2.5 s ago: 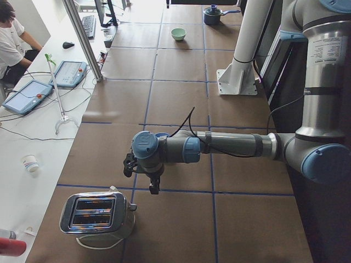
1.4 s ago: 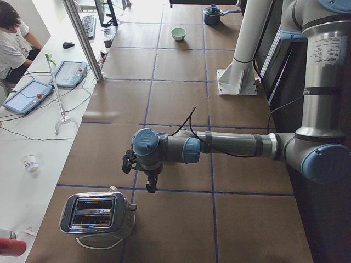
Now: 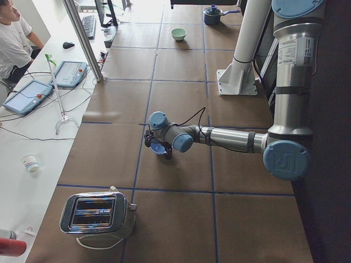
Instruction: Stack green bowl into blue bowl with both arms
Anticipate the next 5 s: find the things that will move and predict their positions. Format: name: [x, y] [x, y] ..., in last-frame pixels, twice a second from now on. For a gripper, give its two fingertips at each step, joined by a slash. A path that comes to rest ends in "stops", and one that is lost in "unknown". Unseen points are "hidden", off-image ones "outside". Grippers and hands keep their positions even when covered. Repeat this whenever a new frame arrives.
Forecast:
blue bowl: [161, 144] [165, 143] hidden hidden [175, 72] [175, 73] [174, 75] stops
left gripper: [168, 159]/[167, 152] [167, 155]/[168, 152] [162, 135]/[163, 132] [160, 112]/[161, 109] [174, 89]/[174, 86] [180, 80]/[180, 78] [180, 82]/[180, 79] [179, 82]/[179, 79] [175, 79]/[174, 76] [171, 76]/[171, 73] [170, 74]/[170, 71]
right gripper: [172, 9]/[172, 8] [173, 10]/[173, 9] [172, 11]/[172, 10] [172, 12]/[172, 10] [172, 12]/[172, 11] [172, 12]/[172, 11] [172, 12]/[172, 11] [173, 16]/[173, 14] [177, 24]/[177, 22] [179, 31]/[179, 29] [180, 32]/[180, 30]

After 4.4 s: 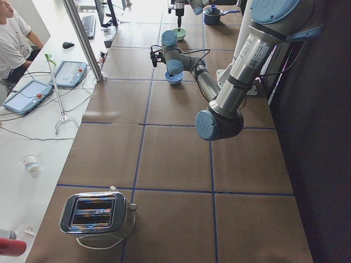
green bowl: [178, 34] [179, 35] [180, 36] hidden hidden [174, 75] [174, 75] hidden hidden [174, 75] [174, 75]
left gripper: [171, 76]/[171, 73] [170, 74]/[170, 71] [170, 73]/[170, 70] [170, 73]/[170, 70] [169, 73]/[169, 70] [169, 73]/[169, 70] [167, 80]/[168, 77] [163, 96]/[164, 93] [157, 121]/[158, 119] [150, 155]/[152, 152] [156, 174]/[158, 171]
right gripper: [179, 31]/[179, 28] [180, 32]/[180, 30] [180, 37]/[180, 34] [182, 48]/[182, 46] [181, 58]/[181, 56] [180, 68]/[180, 65] [176, 58]/[177, 56] [170, 33]/[173, 31] outside outside outside

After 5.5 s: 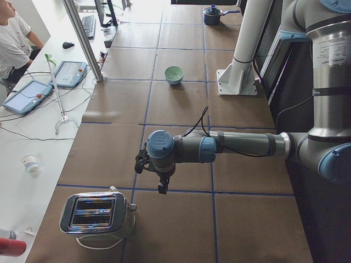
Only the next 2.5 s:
left gripper: [162, 194]/[163, 191] [164, 195]/[165, 192] [166, 196]/[167, 193] [169, 198]/[168, 194] stops

